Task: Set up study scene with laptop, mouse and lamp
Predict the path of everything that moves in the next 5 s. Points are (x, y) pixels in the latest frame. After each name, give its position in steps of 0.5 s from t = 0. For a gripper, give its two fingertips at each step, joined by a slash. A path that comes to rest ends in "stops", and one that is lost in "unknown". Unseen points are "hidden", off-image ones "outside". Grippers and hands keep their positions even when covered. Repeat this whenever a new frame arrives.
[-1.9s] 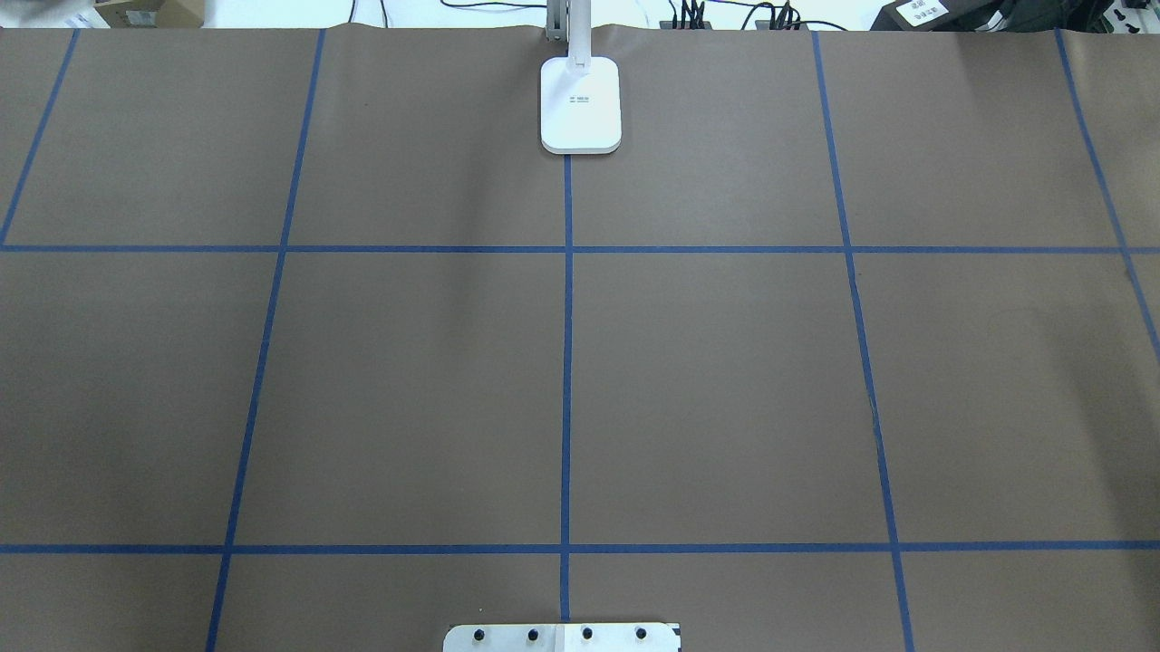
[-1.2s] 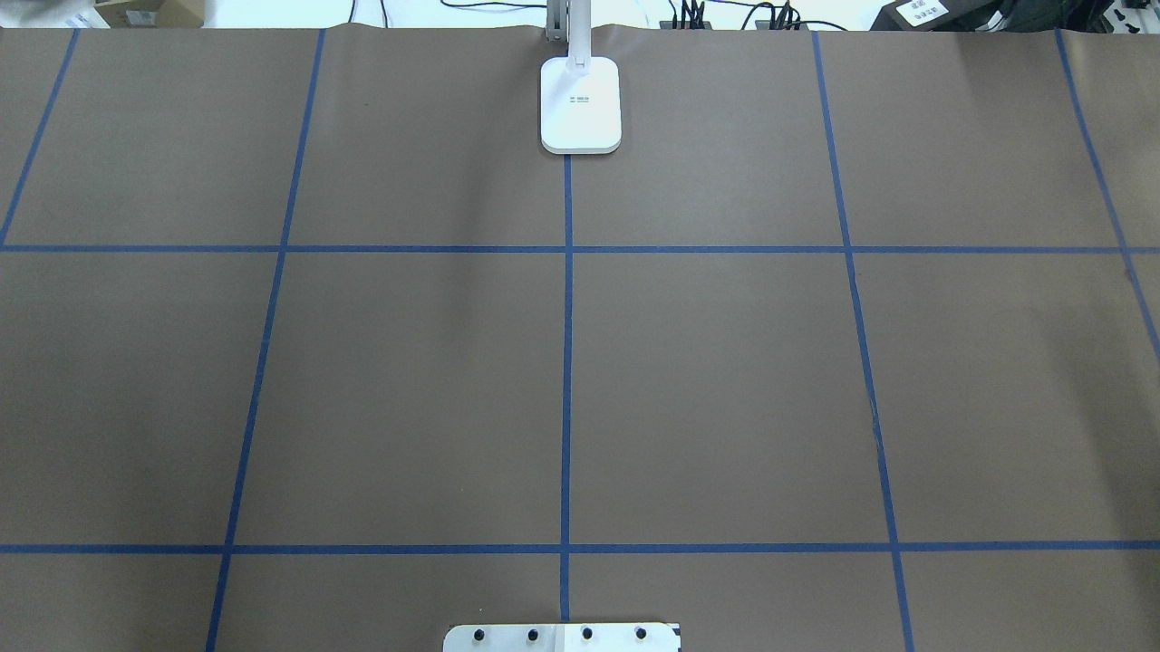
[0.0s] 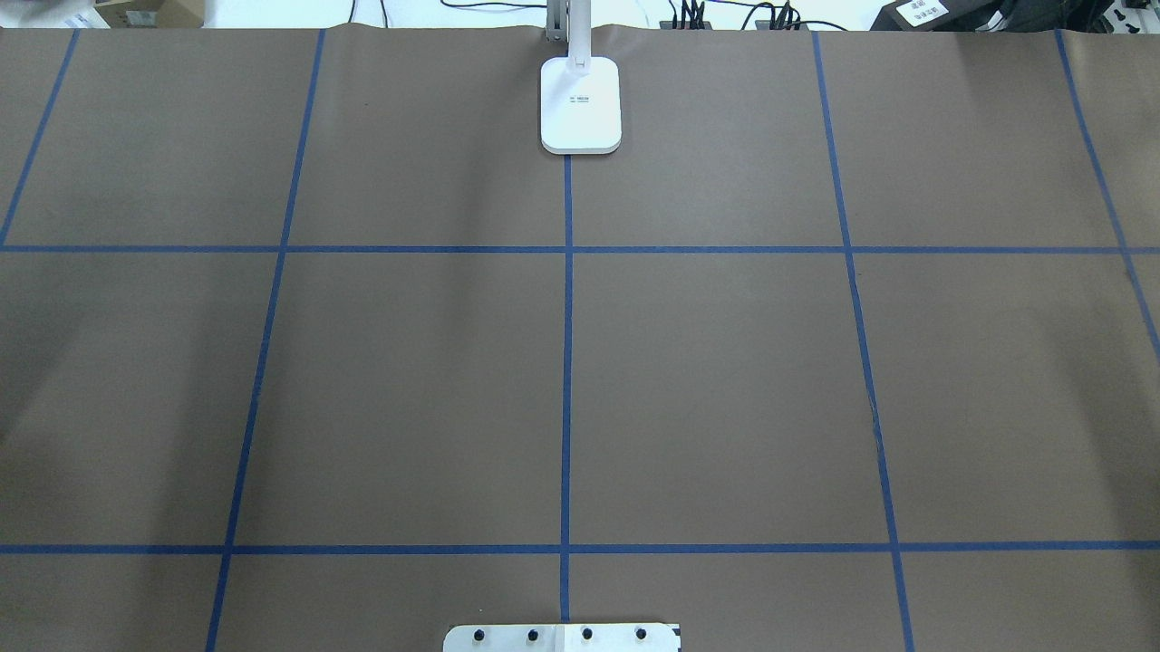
open grey laptop: hidden (18, 327) (81, 217) (209, 159) (310, 180) (412, 201) (486, 217) (487, 221) stops
left gripper: outside outside outside (31, 20)/(22, 11) (184, 56)/(173, 48) (336, 92)/(324, 84) (448, 121)/(433, 113) (458, 135)/(434, 121) (467, 148)/(435, 129) (445, 169)/(392, 142) (322, 220)/(255, 233)

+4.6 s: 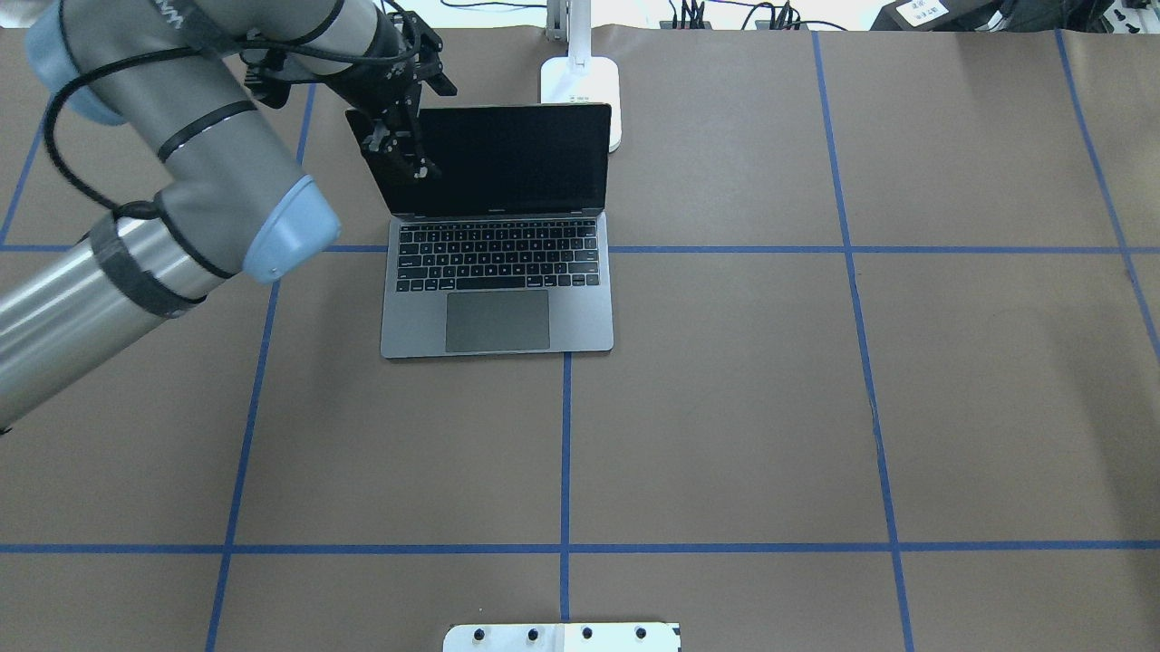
left gripper: (433, 176)/(372, 147) (282, 235)/(214, 264) (187, 273)/(114, 339) outside outside outside outside outside outside outside outside

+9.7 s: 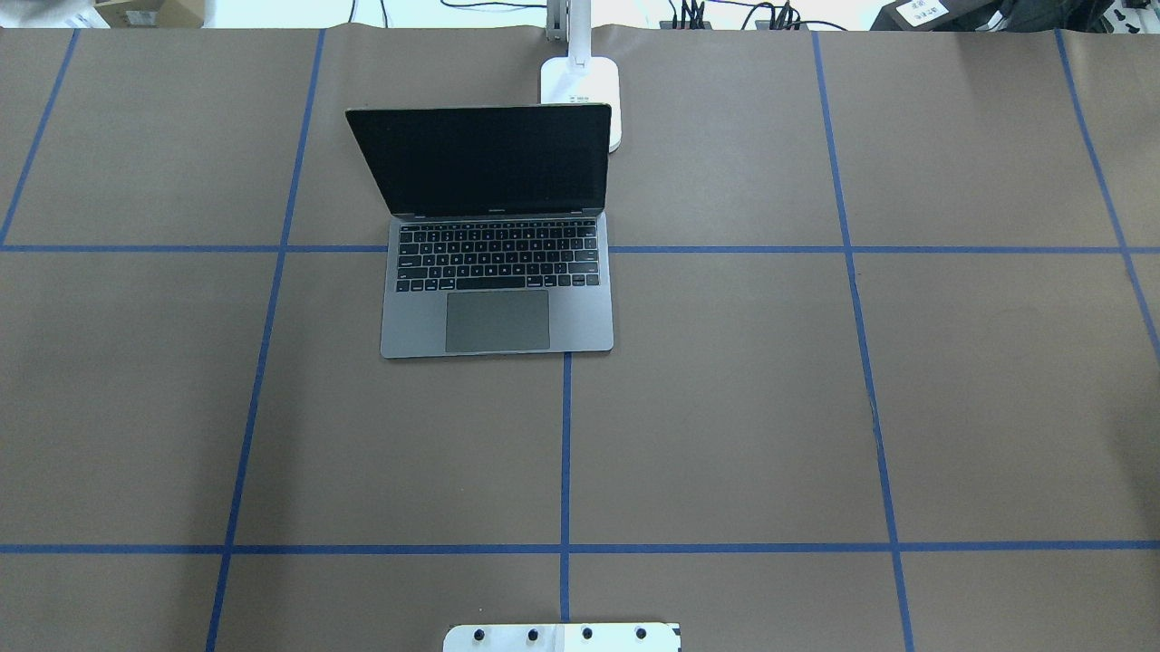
black mouse pad: hidden hidden (1037, 340) (1006, 327) (855, 316) (838, 311) (828, 296) (776, 288) (751, 293) stops
right gripper: outside outside (1084, 310)/(1080, 304) (1055, 301)/(1051, 296) (898, 289)/(894, 283) (853, 268)/(850, 263) (824, 251)/(820, 245) (757, 250)/(753, 244) (726, 264)/(721, 257) (716, 274)/(698, 227) (783, 264)/(741, 206)

